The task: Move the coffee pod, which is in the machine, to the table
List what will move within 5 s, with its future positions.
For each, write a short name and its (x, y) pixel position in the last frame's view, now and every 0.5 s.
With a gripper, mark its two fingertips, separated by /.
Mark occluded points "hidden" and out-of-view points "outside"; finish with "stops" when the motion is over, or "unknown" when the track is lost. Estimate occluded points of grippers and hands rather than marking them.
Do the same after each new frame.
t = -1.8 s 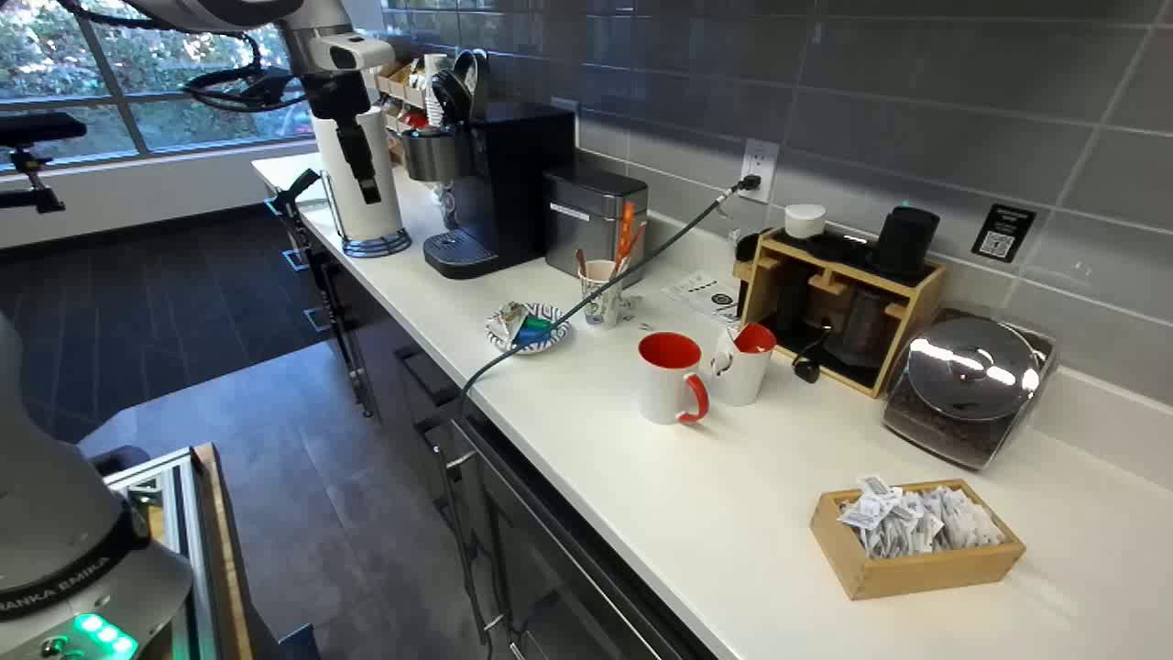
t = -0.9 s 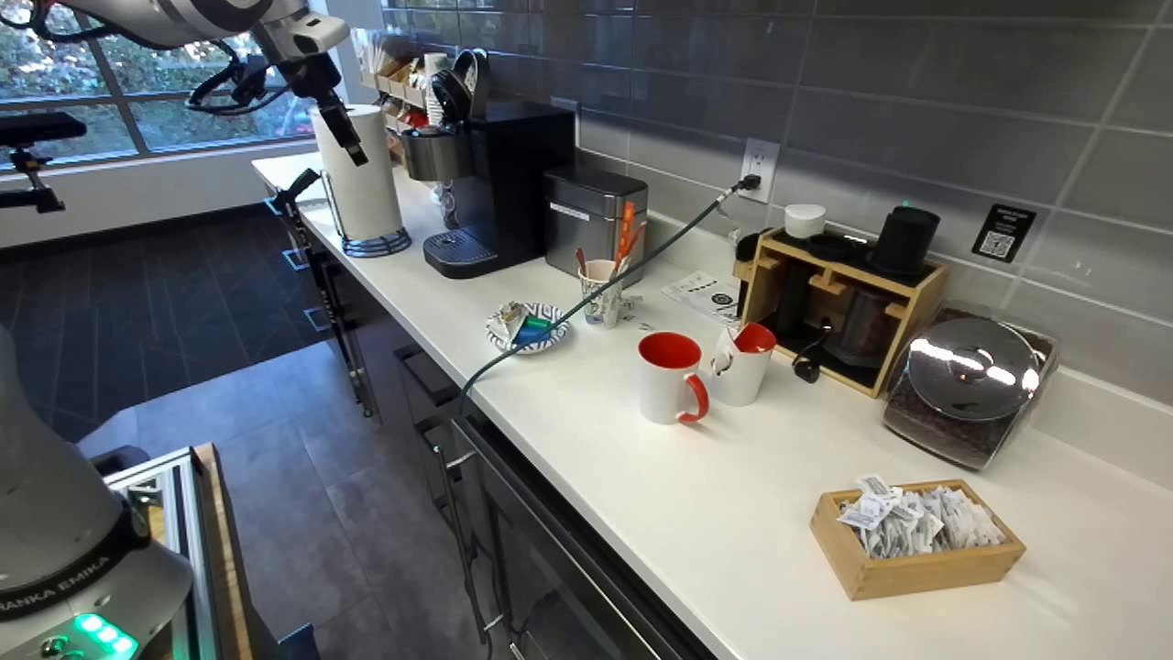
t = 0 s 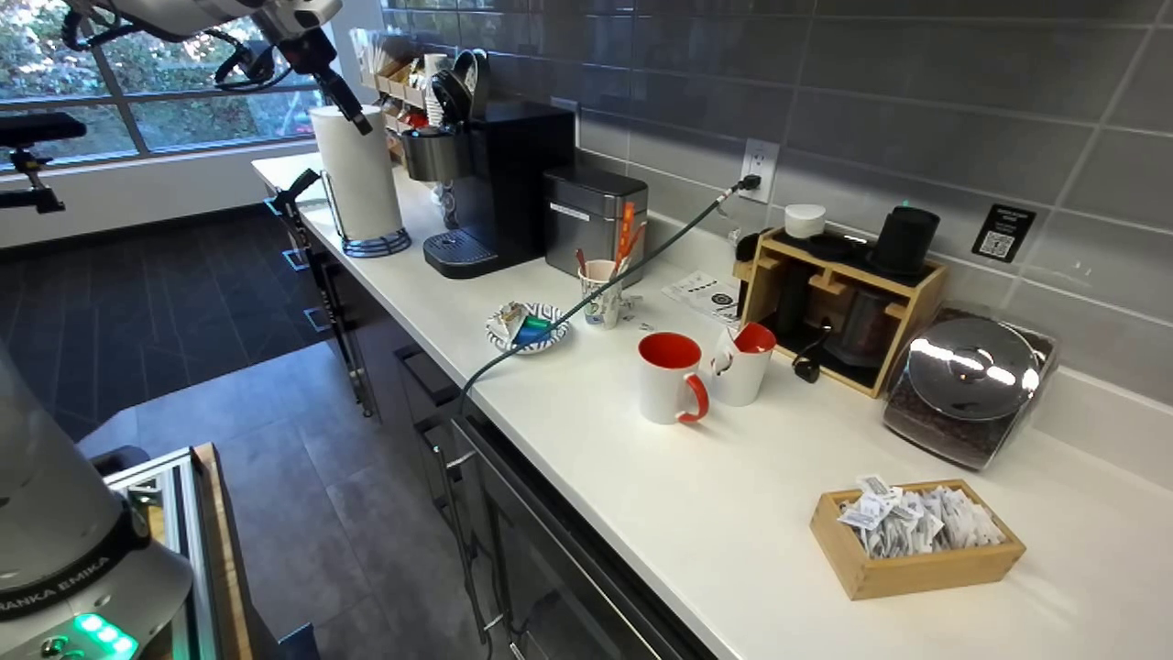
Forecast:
gripper: (370, 131)/(355, 119) (383, 117)/(363, 109) (412, 119)/(393, 116) (421, 113)/(398, 108) (424, 115)/(402, 113) (426, 118)/(404, 115) (434, 116)/(415, 111) (436, 119)/(417, 113) (435, 127)/(417, 121) (435, 130)/(417, 125) (435, 133)/(423, 129)

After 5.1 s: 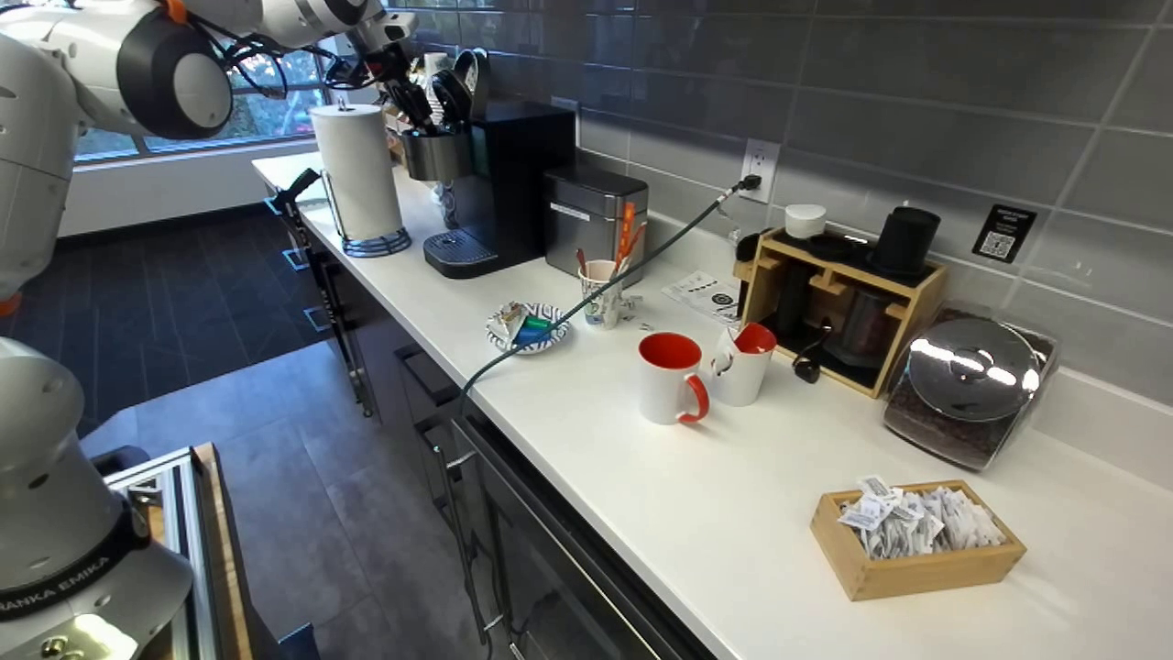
white coffee pod: hidden (430, 136) (425, 117) (427, 88) (427, 114) (465, 170) (481, 193) (504, 226) (529, 267) (528, 282) (519, 287)
gripper: (434, 133)/(423, 129) (435, 131)/(425, 127) (429, 110)/(419, 106) (428, 76)/(419, 73) (426, 105)/(418, 102) (470, 164)/(463, 157) (472, 175)/(465, 168) (508, 228)/(504, 219) (529, 273)/(526, 260) (522, 278)/(520, 266) (512, 282)/(509, 270)

